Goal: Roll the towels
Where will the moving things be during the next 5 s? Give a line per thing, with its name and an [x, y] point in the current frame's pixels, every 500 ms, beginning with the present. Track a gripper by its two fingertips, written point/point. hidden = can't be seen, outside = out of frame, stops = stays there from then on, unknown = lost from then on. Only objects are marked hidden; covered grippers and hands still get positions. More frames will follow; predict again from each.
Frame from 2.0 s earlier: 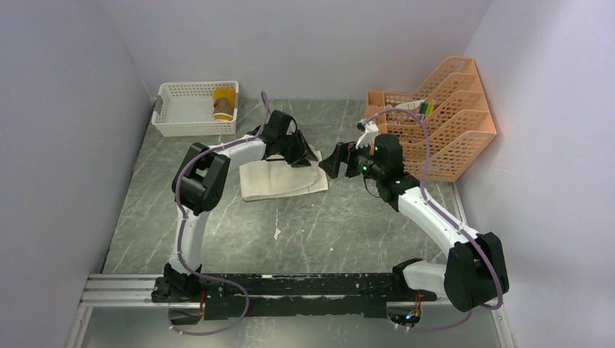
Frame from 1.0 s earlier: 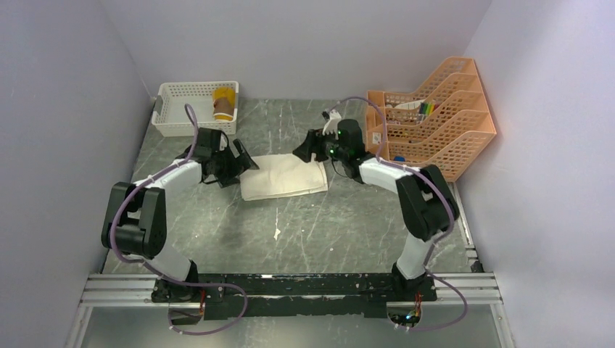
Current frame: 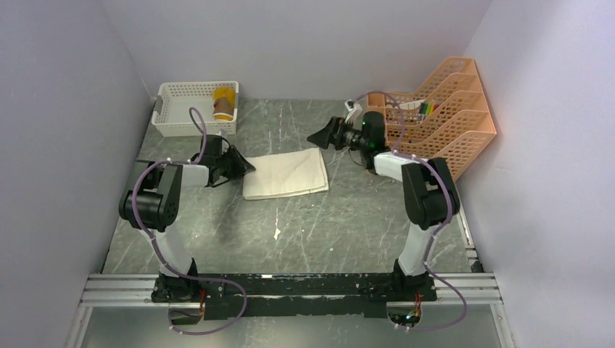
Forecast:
white towel: [285, 174] [299, 175] [316, 177] [312, 182] stops
robot's left gripper: [252, 171]/[255, 169] [272, 204]/[272, 204] [307, 192]/[307, 192] [287, 207]/[288, 198] [250, 206]/[260, 183] [234, 212]/[251, 200] [242, 218]/[260, 208] [246, 215]/[264, 207] [252, 216]/[269, 209] [265, 211]/[279, 204] [276, 200]/[289, 194]
robot's right gripper: [308, 138]/[320, 137] [319, 167]/[336, 166] [328, 157]/[348, 155] [328, 158]/[349, 156] [297, 205]/[319, 188] [299, 229]/[311, 214] [299, 223]/[303, 218] [296, 220]/[296, 219] [301, 214]/[302, 214] [306, 214]/[307, 214] [306, 217]/[307, 217]

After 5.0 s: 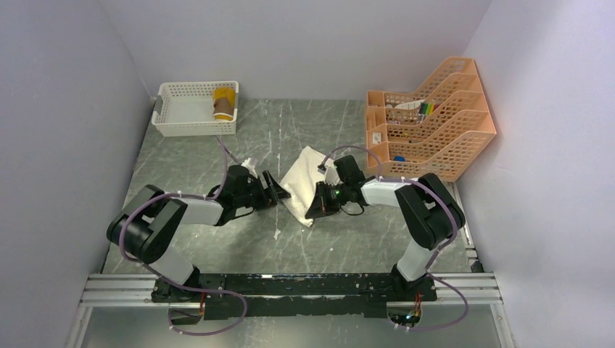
robot's left gripper: [276, 201]/[289, 194] [284, 197]/[287, 196] [284, 197]/[286, 196] [284, 197]/[286, 196] [272, 198]/[279, 194] [259, 193]/[274, 186] [273, 197]/[286, 189] [284, 188]/[295, 182] [289, 184]/[290, 183] stops
robot's right gripper: [307, 216]/[307, 216] [308, 213]/[309, 214] [290, 216]/[305, 202] [299, 223]/[309, 209] [302, 215]/[303, 214] [300, 200]/[301, 199] [301, 201]/[302, 202] [302, 202]/[303, 202] [303, 203]/[307, 203] [281, 206]/[296, 193] [297, 208]/[301, 204]

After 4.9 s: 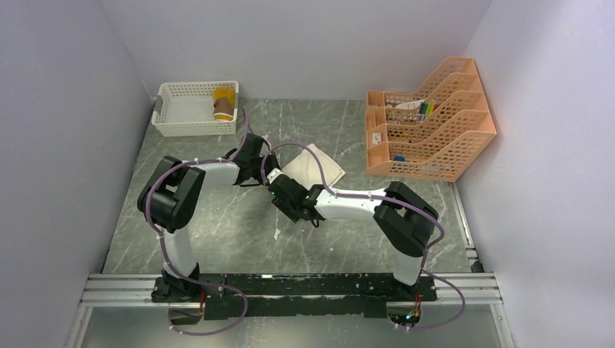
white towel: [309, 173] [312, 173] [310, 166] [312, 164] [313, 164] [312, 163] [296, 183] stops
robot's left gripper: [285, 181]/[286, 181] [267, 178]/[279, 173] [266, 173]/[281, 168] [282, 173]/[295, 168] [291, 168]/[301, 165] [293, 165]/[293, 165] [278, 187]/[278, 187] [274, 192]/[274, 192] [275, 193]/[275, 193] [274, 194]/[275, 193] [249, 184]/[267, 177]
robot's right gripper: [295, 211]/[303, 201] [302, 201]/[303, 200] [305, 188]/[306, 188] [303, 185]/[304, 185] [303, 186]/[304, 186] [302, 178]/[312, 177] [281, 200]/[295, 189] [278, 214]/[290, 201] [275, 213]/[286, 200] [283, 210]/[285, 208] [291, 202]/[293, 201]

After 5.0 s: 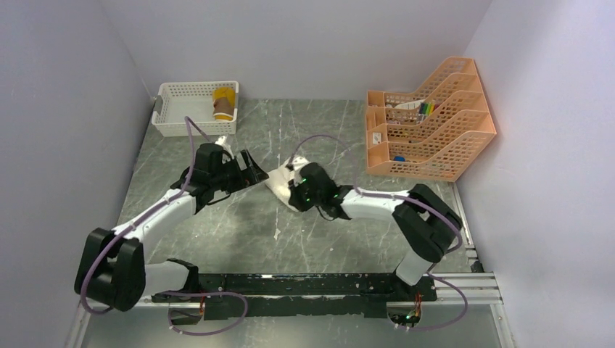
robot's left gripper: [248, 183]/[267, 176] [254, 193]/[272, 186] [273, 189]/[285, 180] [278, 189]/[285, 184] [275, 187]/[284, 182] [277, 185]/[287, 180] [278, 186]/[287, 181] [265, 174]/[281, 166] [266, 183]/[280, 175] [280, 177]/[291, 169] [290, 179]/[299, 171]
robot's right gripper: [291, 201]/[293, 200] [293, 199]/[294, 199] [294, 198]/[295, 198] [295, 197]/[304, 195] [283, 203]/[296, 189] [285, 211]/[296, 196] [286, 208]/[295, 199] [295, 198]/[298, 196] [302, 193]/[305, 192] stops

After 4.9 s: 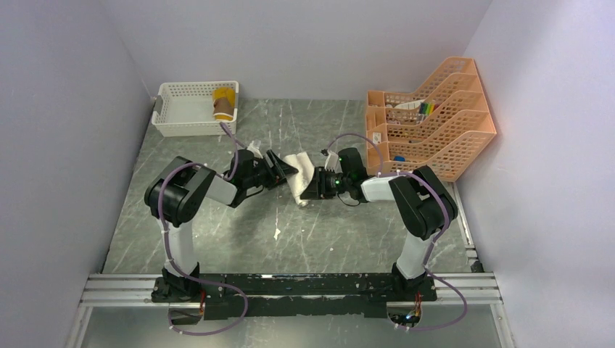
robot's left gripper: [288, 179]/[298, 171] [293, 176]/[303, 170] [290, 174]/[303, 169] [291, 173]/[305, 168] [280, 166]/[297, 161] [279, 168]/[295, 162] [291, 169]/[306, 164] [297, 171]/[310, 167] [301, 171]/[314, 167] [279, 150]/[293, 145] [277, 179]/[290, 175]
robot's right gripper: [301, 197]/[306, 197] [303, 196]/[312, 196] [290, 184]/[306, 176] [298, 187]/[309, 181] [302, 187]/[311, 183] [317, 179]/[325, 178] [312, 176]/[318, 176] [311, 180]/[320, 180] [306, 183]/[319, 180] [307, 181]/[311, 181] [300, 191]/[302, 192]

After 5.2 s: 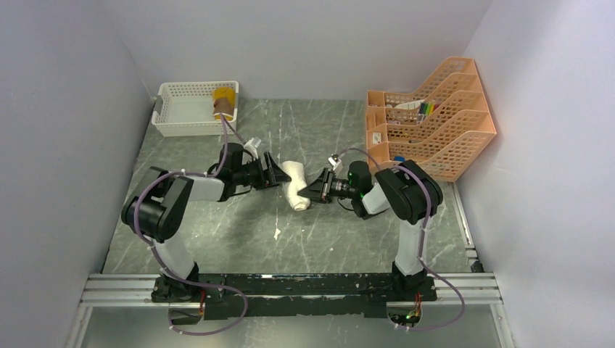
white towel: [295, 186] [297, 186] [298, 189] [278, 172] [222, 125] [180, 89] [190, 91] [206, 100] [203, 103] stops
robot's left gripper: [279, 184]/[291, 179] [292, 188]/[299, 180] [304, 188]/[311, 180] [307, 184]/[309, 182] [260, 124]/[263, 123] [178, 77]/[182, 76] [189, 85]/[193, 84] [213, 101]/[217, 101] [201, 96]/[217, 97] [180, 62]/[206, 62] [186, 115]/[214, 116]
robot's right gripper: [298, 193]/[299, 195] [298, 194]/[299, 196] [296, 199]/[297, 200] [295, 197]/[302, 200] [307, 192]/[317, 190] [315, 207]/[326, 204] [315, 208]/[326, 204] [316, 210]/[327, 206] [316, 211]/[328, 207] [322, 190]/[338, 186] [346, 156]/[372, 154]

